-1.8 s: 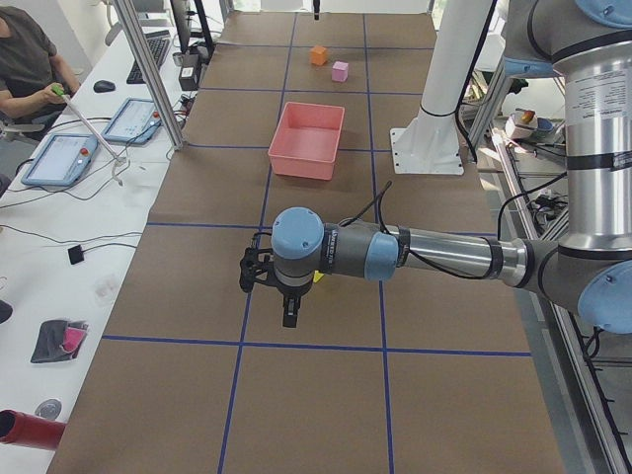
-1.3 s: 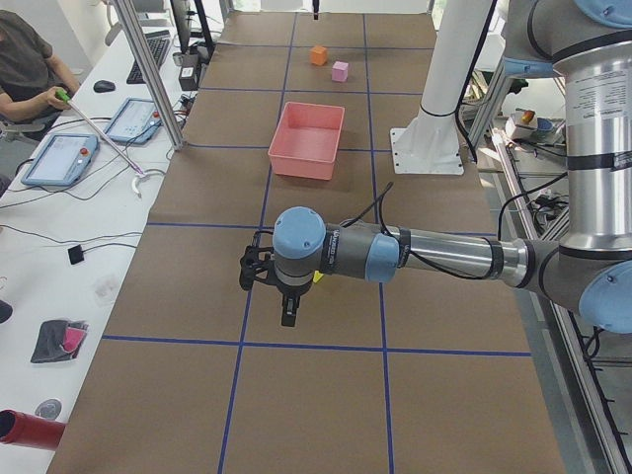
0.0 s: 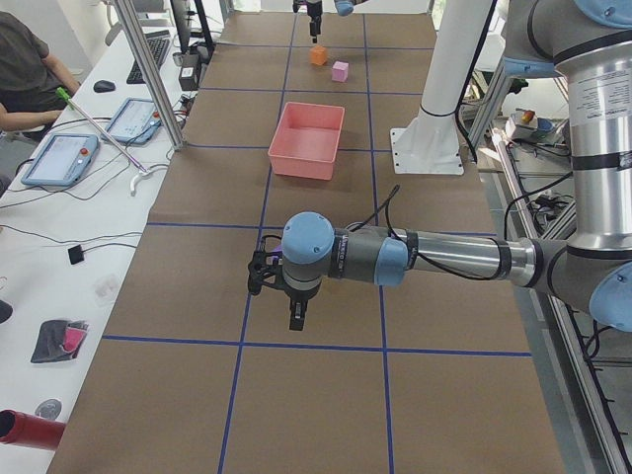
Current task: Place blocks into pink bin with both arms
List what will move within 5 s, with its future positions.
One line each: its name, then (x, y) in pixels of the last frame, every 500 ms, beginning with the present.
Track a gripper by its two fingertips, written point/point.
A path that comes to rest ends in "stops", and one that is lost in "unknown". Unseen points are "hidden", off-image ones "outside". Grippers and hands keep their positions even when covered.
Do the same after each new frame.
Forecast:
orange block: (318, 55) (319, 55) (320, 55) (316, 57) (310, 59) (307, 65) (308, 83) (310, 100) (307, 111) (303, 119) (300, 125)
robot's left gripper: (296, 322)/(301, 286) (296, 322)/(301, 286) (296, 323)/(301, 287) (295, 321)/(300, 285) (294, 297)/(296, 263) (301, 271)/(302, 242) (304, 267)/(312, 242) (307, 269)/(319, 245) (311, 269)/(324, 246) (306, 269)/(319, 248) (309, 275)/(322, 254)
robot's right gripper: (317, 43)/(320, 35) (316, 52)/(321, 44) (317, 57)/(322, 48) (314, 58)/(318, 52) (309, 56)/(313, 51) (300, 65)/(306, 61) (295, 80)/(302, 76) (303, 102)/(311, 97) (311, 116)/(318, 110) (311, 118)/(321, 110) (303, 90)/(315, 83)

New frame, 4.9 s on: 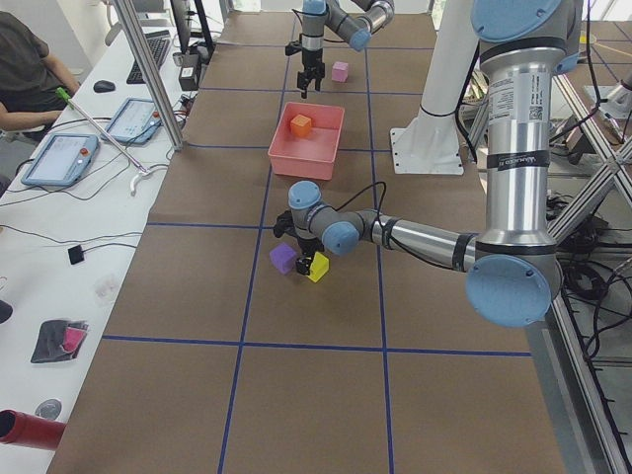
pink block: (340, 71) (340, 71) (340, 71) (340, 71) (340, 71) (340, 71) (334, 70) (320, 66) (320, 81) (324, 102) (325, 120)
yellow block: (316, 266) (313, 233) (310, 201) (309, 173) (311, 159) (314, 145) (316, 141) (320, 149) (322, 152) stops
robot's left gripper: (307, 274)/(320, 252) (312, 274)/(321, 259) (317, 234)/(322, 217) (307, 166)/(307, 150) (302, 131)/(301, 116) (310, 136)/(309, 123) (320, 150)/(319, 138) (323, 159)/(322, 148) (313, 155)/(312, 137) (286, 185)/(292, 164) (261, 230)/(277, 211)
robot's right gripper: (306, 100)/(318, 93) (306, 70)/(316, 63) (321, 64)/(328, 54) (324, 66)/(331, 57) (329, 67)/(337, 59) (338, 75)/(345, 66) (339, 75)/(345, 69) (325, 67)/(331, 62) (309, 76)/(318, 71) (319, 111)/(326, 104) (326, 124)/(333, 117)

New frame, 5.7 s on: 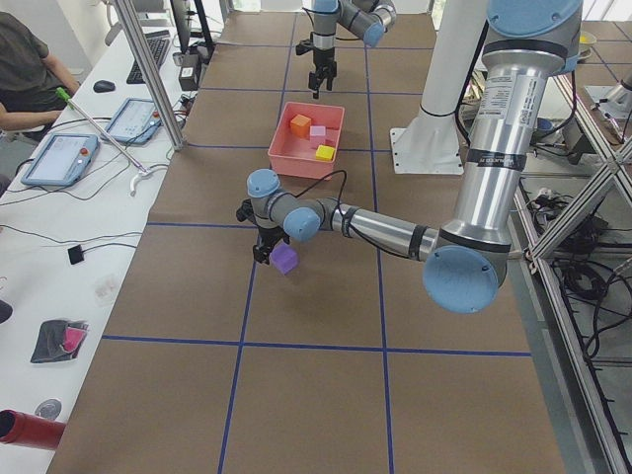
purple block: (283, 258) (283, 258) (283, 258) (285, 256) (287, 253) (298, 213) (311, 165) (324, 118) (327, 122) stops
robot's left gripper: (267, 263)/(286, 244) (267, 263)/(285, 245) (269, 257)/(287, 239) (274, 259)/(291, 240) (278, 260)/(290, 246) (279, 202)/(286, 188) (294, 141)/(296, 126) (321, 124)/(322, 112) (323, 118)/(324, 107) (326, 124)/(327, 107) (314, 126)/(316, 107)
robot's right gripper: (318, 100)/(330, 92) (310, 91)/(324, 83) (306, 83)/(319, 76) (303, 78)/(316, 71) (297, 67)/(310, 61) (296, 58)/(306, 51) (296, 54)/(305, 46) (297, 54)/(305, 45) (297, 53)/(304, 44) (296, 52)/(303, 43) (293, 49)/(301, 40)

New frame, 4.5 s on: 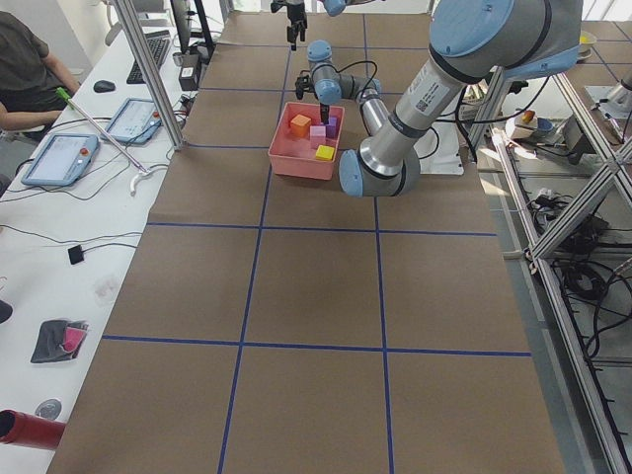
robot's left gripper: (326, 124)/(327, 107) (316, 124)/(318, 105) (286, 170)/(292, 149) (254, 248)/(266, 224) (237, 307)/(250, 277) (246, 319)/(254, 287) (251, 312)/(258, 279) (259, 311)/(268, 278) (259, 314)/(269, 281) (261, 318)/(270, 285) (262, 323)/(271, 289)
robot's right gripper: (296, 52)/(303, 43) (294, 49)/(301, 40) (292, 43)/(296, 33) (297, 34)/(300, 24) (301, 24)/(304, 15) (305, 23)/(307, 14) (303, 24)/(305, 16) stops

